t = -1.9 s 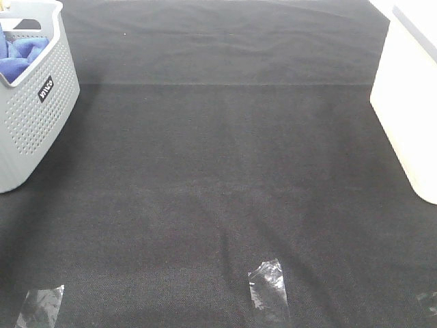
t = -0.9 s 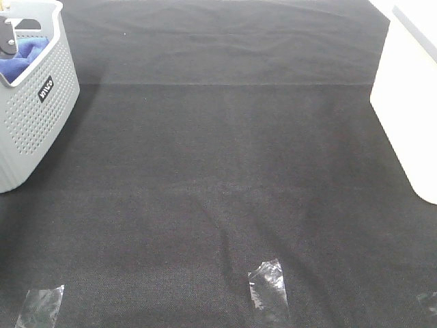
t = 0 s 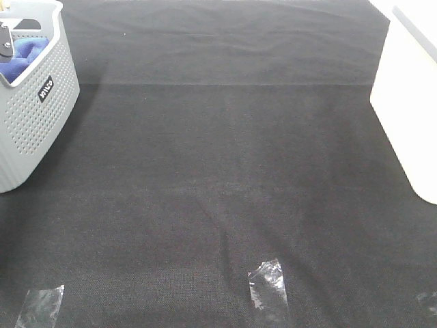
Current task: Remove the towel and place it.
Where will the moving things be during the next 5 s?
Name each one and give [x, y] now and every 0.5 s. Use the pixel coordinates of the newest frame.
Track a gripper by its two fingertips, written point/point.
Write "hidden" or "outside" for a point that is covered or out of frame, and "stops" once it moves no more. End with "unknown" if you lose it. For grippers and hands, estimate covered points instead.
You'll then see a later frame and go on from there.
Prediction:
blue towel: [16, 57] [16, 57] [16, 57] [17, 57] [24, 56] [50, 51] [76, 45] [94, 43] [104, 46] [108, 49] [109, 52]
right gripper: outside outside outside outside outside outside outside [284, 79]/[298, 53] [217, 78]/[223, 55] [178, 84]/[188, 60] [157, 95]/[179, 68]

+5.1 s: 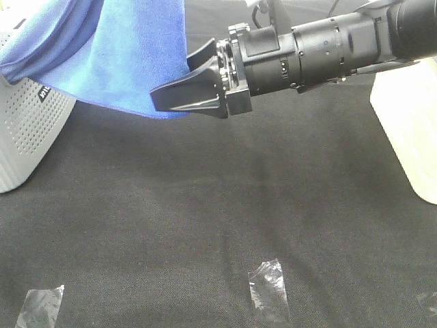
blue towel: [109, 53] [113, 56] [122, 55] [124, 36] [132, 51] [209, 62] [223, 61] [210, 56] [198, 50] [199, 51] [202, 52]
right gripper: [152, 98]/[176, 70] [163, 94]/[167, 91] [195, 75]/[197, 72] [254, 10]/[256, 7] outside outside outside outside outside outside outside

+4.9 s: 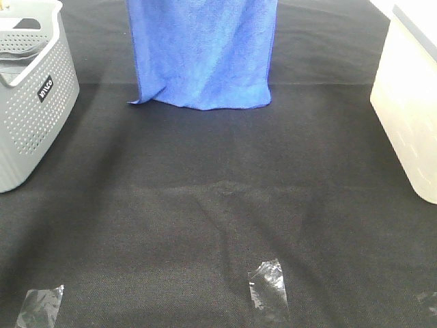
blue towel: [202, 51] [207, 52] [215, 53] [215, 53] [208, 52] [199, 62] [197, 76] [198, 132] [200, 205] [205, 237] [207, 240]
right gripper: outside outside outside outside outside outside [406, 31]/[408, 27] [409, 104]/[412, 100] [405, 230]/[408, 225] outside outside

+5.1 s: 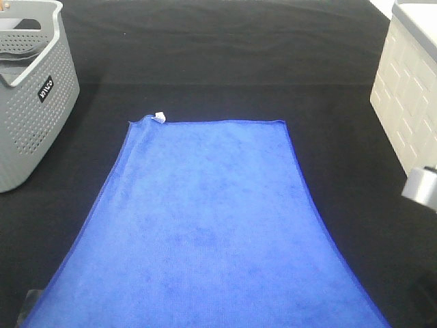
left gripper: outside outside outside outside outside outside outside [22, 238]/[72, 236] [79, 142]/[119, 141] [92, 127]/[129, 124] [97, 129]/[133, 125]
right gripper: outside outside outside outside outside outside outside [351, 184]/[403, 190] [343, 110]/[383, 119] [325, 101]/[363, 108] [308, 109]/[346, 114]

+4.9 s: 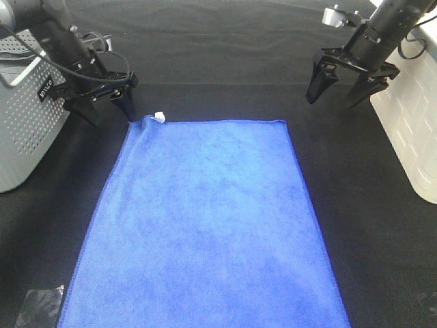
blue towel: [205, 234] [205, 234] [205, 234] [205, 234] [205, 235] [206, 235] [206, 236] [206, 236] [211, 222] [214, 214] [216, 207]
left gripper: [96, 126]/[132, 122] [100, 135]/[133, 131] [101, 135]/[134, 130] [103, 134]/[136, 130] [120, 133]/[152, 129] [142, 133]/[167, 130] [152, 136]/[158, 135] [152, 137]/[156, 137] [151, 106]/[155, 106] [150, 87]/[154, 87] [149, 70]/[153, 70]
right gripper: [310, 102]/[349, 107] [300, 124]/[336, 129] [286, 125]/[321, 129] [278, 126]/[313, 129] [268, 128]/[302, 130] [263, 131]/[289, 133] [272, 135]/[278, 135] [275, 135]/[278, 134] [279, 99]/[283, 98] [280, 82]/[284, 81] [281, 68]/[285, 67]

